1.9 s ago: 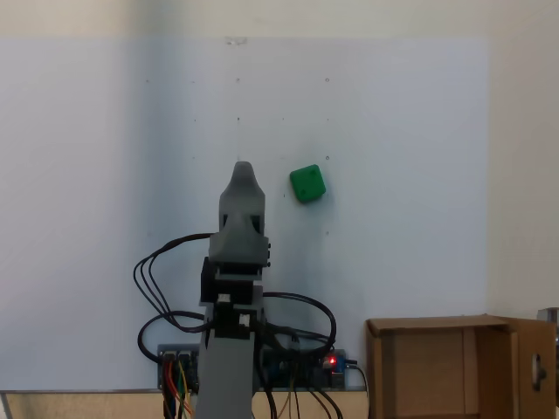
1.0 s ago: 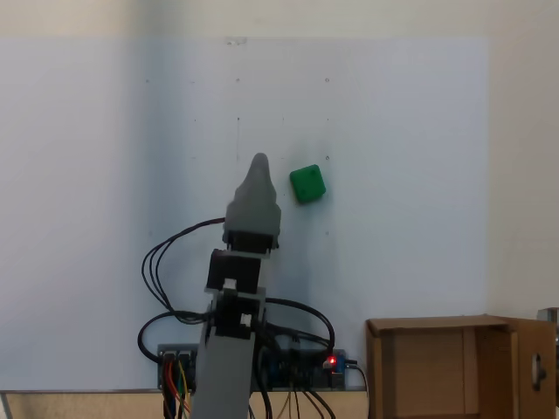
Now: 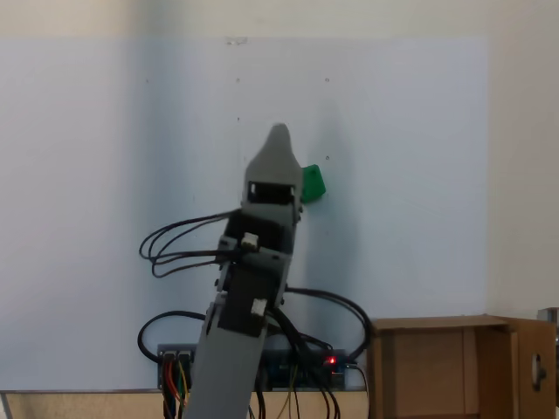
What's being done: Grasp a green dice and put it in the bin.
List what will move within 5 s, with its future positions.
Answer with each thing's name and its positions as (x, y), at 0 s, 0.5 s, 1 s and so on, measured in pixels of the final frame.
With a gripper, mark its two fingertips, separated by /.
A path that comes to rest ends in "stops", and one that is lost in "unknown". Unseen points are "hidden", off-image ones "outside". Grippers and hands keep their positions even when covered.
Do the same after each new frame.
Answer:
grey robot gripper: (277, 182)/(279, 126) (269, 222)/(264, 165) (278, 218)/(271, 161) (286, 215)/(278, 157) (287, 220)/(278, 163) (298, 216)/(290, 160) (304, 211)/(294, 159) (311, 206)/(302, 155) (313, 204)/(304, 155) stops

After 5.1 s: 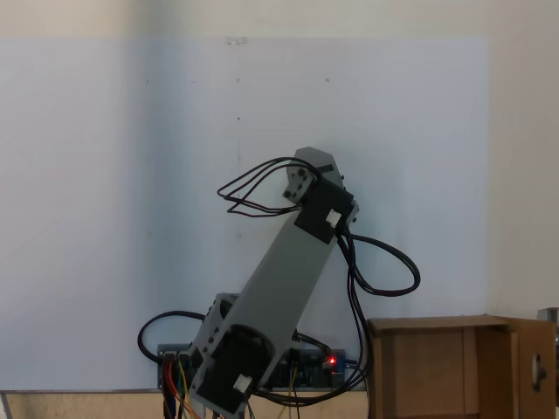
grey robot gripper: (315, 202)/(306, 154) (314, 201)/(304, 155) (313, 201)/(304, 156) (312, 200)/(303, 158) (310, 200)/(303, 161) (313, 200)/(309, 165) (319, 198)/(319, 166) (329, 193)/(333, 159) (356, 222)/(362, 187) (410, 302)/(415, 269) (464, 383)/(467, 350)

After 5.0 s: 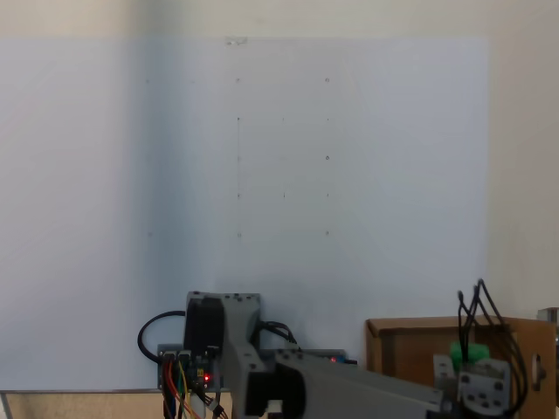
green dice: (469, 361) (437, 361) (449, 368) (465, 373) stops
grey robot gripper: (464, 383)/(467, 350) (431, 378)/(441, 351) (432, 377)/(463, 365) (412, 313)/(448, 300) (362, 204)/(388, 177) (313, 96)/(328, 54) (243, 85)/(244, 42) (258, 130)/(260, 95) (255, 143)/(257, 114) (251, 144)/(251, 129) (247, 146)/(247, 142)

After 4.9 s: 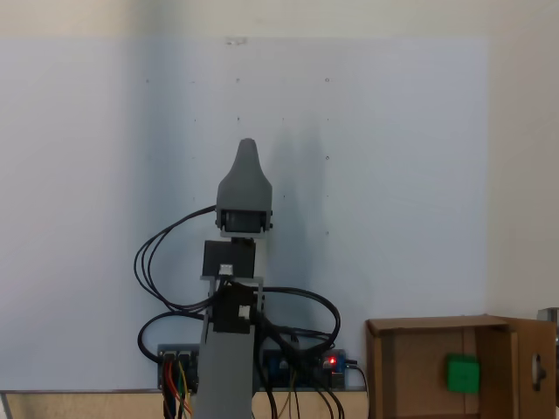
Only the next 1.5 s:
grey robot gripper: (247, 145)/(247, 141) (245, 150)/(245, 147) (241, 158)/(239, 209) (240, 158)/(239, 209)

